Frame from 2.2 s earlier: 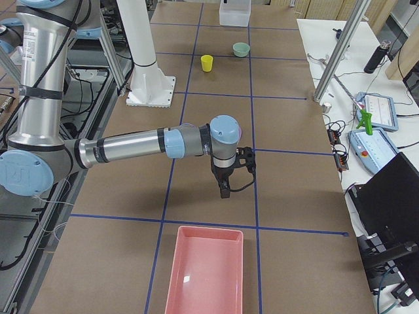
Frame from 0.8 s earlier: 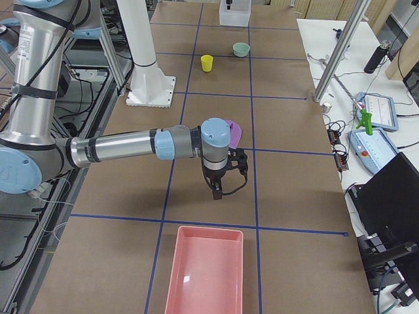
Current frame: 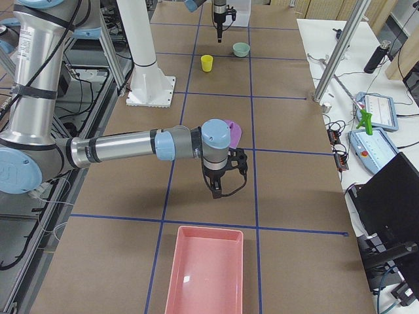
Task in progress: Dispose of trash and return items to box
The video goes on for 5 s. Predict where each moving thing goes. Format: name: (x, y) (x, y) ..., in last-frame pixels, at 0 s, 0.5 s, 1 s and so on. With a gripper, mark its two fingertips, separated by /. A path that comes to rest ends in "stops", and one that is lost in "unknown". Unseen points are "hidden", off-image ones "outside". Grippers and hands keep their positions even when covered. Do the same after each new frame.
yellow cup: (207, 63) (207, 63) (207, 63) (207, 63) (209, 60) (220, 45) (234, 19) (237, 10) stops
robot's left gripper: (219, 38)/(219, 45) (211, 48)/(211, 55) (210, 54)/(210, 62) (209, 58)/(209, 63) (208, 61)/(208, 61) (221, 43)/(221, 43) (236, 17)/(236, 17) (240, 1)/(240, 1) (238, 1)/(238, 2) (235, 6)/(235, 6) (234, 7)/(234, 7)

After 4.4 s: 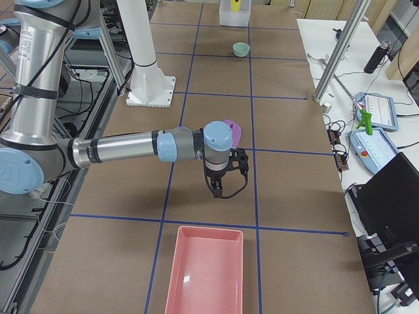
robot's left gripper: (236, 5)/(236, 5) (234, 7)/(234, 7) (235, 8)/(234, 8) (240, 4)/(238, 7) outside/(242, 2) (242, 9)/(242, 12) (240, 22)/(240, 26) (239, 24)/(240, 28) (239, 24)/(240, 28) (239, 24)/(239, 28) (238, 27)/(239, 32)
robot's right gripper: (213, 173)/(216, 194) (213, 173)/(216, 194) (213, 172)/(217, 194) (213, 172)/(217, 193) (213, 171)/(216, 192) (214, 169)/(217, 190) (225, 148)/(228, 167) (231, 123)/(234, 138) (225, 118)/(227, 131) (224, 124)/(225, 130) (234, 122)/(235, 123)

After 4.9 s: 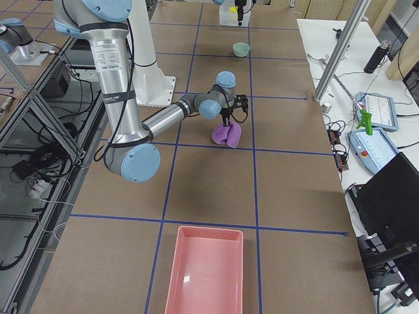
pale green bowl: (241, 50) (241, 50) (241, 50) (241, 50) (243, 45) (247, 39) hidden hidden hidden hidden hidden
purple cloth: (227, 134) (231, 148) (236, 162) (230, 178) (217, 210) (200, 248) (194, 268) (195, 274) (196, 279) stops
robot's left gripper: (239, 25)/(239, 30) (236, 36)/(236, 42) (238, 41)/(238, 46) (238, 45)/(239, 49) (238, 50)/(238, 50) (244, 41)/(244, 42) (252, 16)/(252, 16) outside outside outside (232, 0)/(232, 1)
robot's right gripper: (231, 124)/(231, 125) (246, 123)/(246, 124) (236, 150)/(236, 151) (227, 168)/(227, 169) (220, 191)/(220, 192) (195, 247)/(195, 249) (186, 267)/(188, 279) (199, 239)/(204, 267) (211, 216)/(216, 242) (215, 207)/(219, 232) (215, 206)/(219, 232)

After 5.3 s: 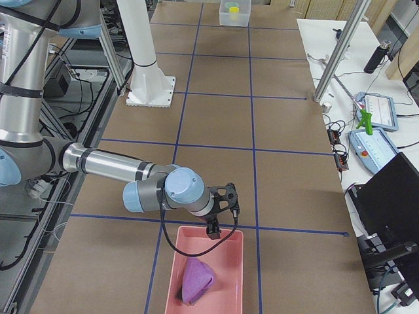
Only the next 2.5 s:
robot's left gripper: outside outside outside outside stops
robot's right gripper: (215, 206)/(219, 231) (219, 194)/(222, 219) (221, 186)/(223, 209) (226, 175)/(228, 197) (227, 162)/(228, 184) (224, 163)/(226, 184)

